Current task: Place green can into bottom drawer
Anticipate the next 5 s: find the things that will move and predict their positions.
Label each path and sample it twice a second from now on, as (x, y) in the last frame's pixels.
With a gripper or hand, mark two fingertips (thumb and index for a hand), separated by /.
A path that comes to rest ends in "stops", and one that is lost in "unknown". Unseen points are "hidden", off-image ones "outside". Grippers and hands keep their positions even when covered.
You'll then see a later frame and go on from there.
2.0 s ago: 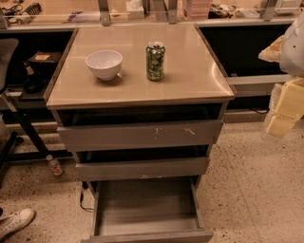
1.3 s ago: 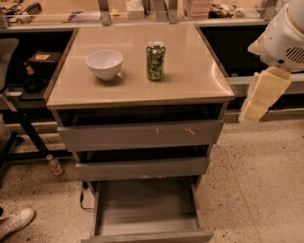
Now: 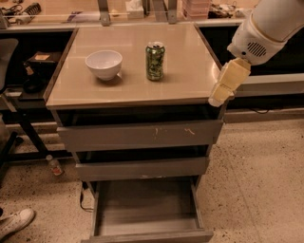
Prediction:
robot gripper: (214, 103)/(228, 49) (190, 98)/(209, 51) (168, 87)/(190, 47) (156, 78)/(176, 43) (154, 75)/(174, 42) (150, 70)/(170, 40) (146, 71)/(165, 44) (144, 71)/(162, 46) (143, 67)/(154, 54) (145, 66)/(154, 55) (146, 67)/(155, 56)
human hand: outside outside outside (11, 148)/(3, 152) (15, 140)/(5, 144) (16, 139)/(3, 142) (16, 138)/(3, 141) outside outside outside outside

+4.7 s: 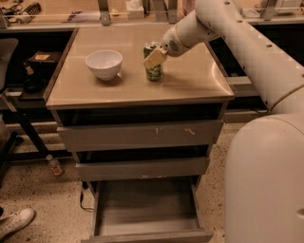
green can: (153, 61) (158, 64) (166, 73) (172, 82) (173, 84) (186, 97) (193, 119) (193, 123) (196, 137) (196, 161) (195, 172)
robot gripper: (145, 65)/(154, 55) (149, 68)/(158, 57) (157, 79)/(166, 67) (161, 89)/(171, 75) (162, 90)/(172, 77) (173, 103)/(184, 89) (178, 124)/(190, 110) (178, 128)/(189, 114) (181, 142)/(192, 128) (182, 163)/(192, 151) (181, 172)/(192, 161)

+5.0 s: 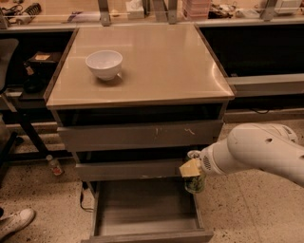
green can: (195, 172) (192, 181) (190, 186) (187, 189) (181, 199) (177, 199) (175, 201) (171, 207) (171, 208) (167, 214) (162, 216)
robot gripper: (181, 172)/(192, 161) (180, 179)/(190, 169) (179, 181)/(190, 173) (176, 184)/(187, 176) (171, 192)/(183, 185) (169, 191)/(180, 185) (167, 193)/(178, 187) (164, 199)/(175, 195) (164, 200)/(175, 197) (160, 205)/(171, 203) (156, 207)/(167, 206)

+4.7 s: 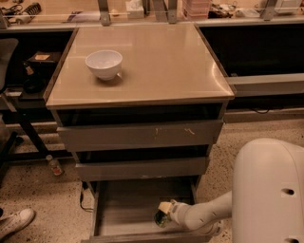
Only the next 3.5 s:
green can: (165, 215) (160, 217) (156, 218) (152, 219) (151, 220) (149, 220) stops
robot gripper: (159, 206)/(170, 205) (154, 207)/(165, 206) (150, 208)/(161, 208) (146, 209)/(157, 210) (145, 209)/(156, 211) (144, 210)/(155, 212) stops

